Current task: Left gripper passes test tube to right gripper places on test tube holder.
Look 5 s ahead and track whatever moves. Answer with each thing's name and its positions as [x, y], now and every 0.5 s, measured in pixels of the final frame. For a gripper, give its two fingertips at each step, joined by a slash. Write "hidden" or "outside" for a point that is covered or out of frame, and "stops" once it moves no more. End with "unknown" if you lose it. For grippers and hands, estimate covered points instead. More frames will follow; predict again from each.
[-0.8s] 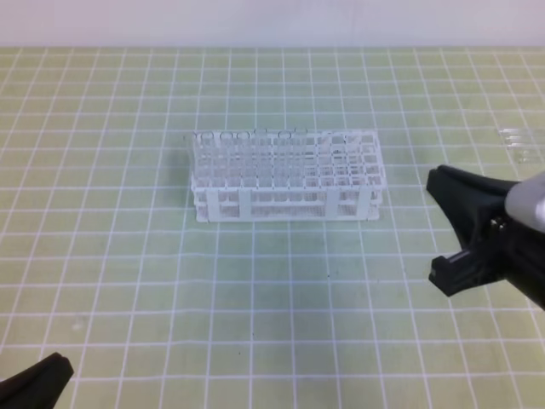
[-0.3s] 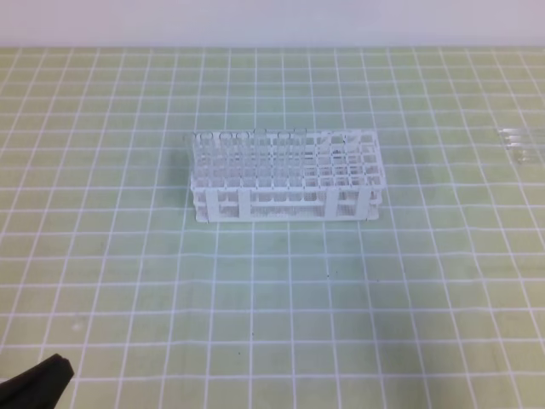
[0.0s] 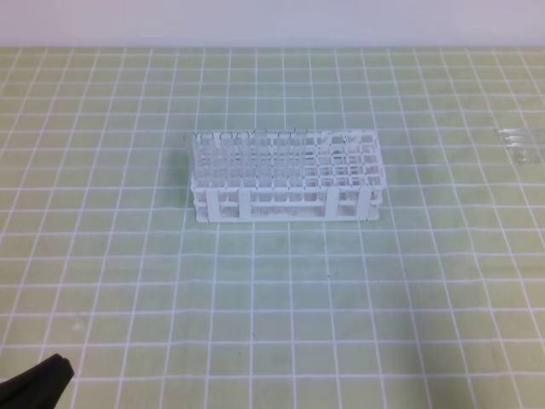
left gripper: [67, 362]/[60, 357] [67, 363]/[60, 358] [67, 364]/[60, 359] [68, 367]/[60, 361] [68, 367]/[60, 362] [68, 367]/[60, 362] [43, 353]/[37, 347] outside outside outside outside

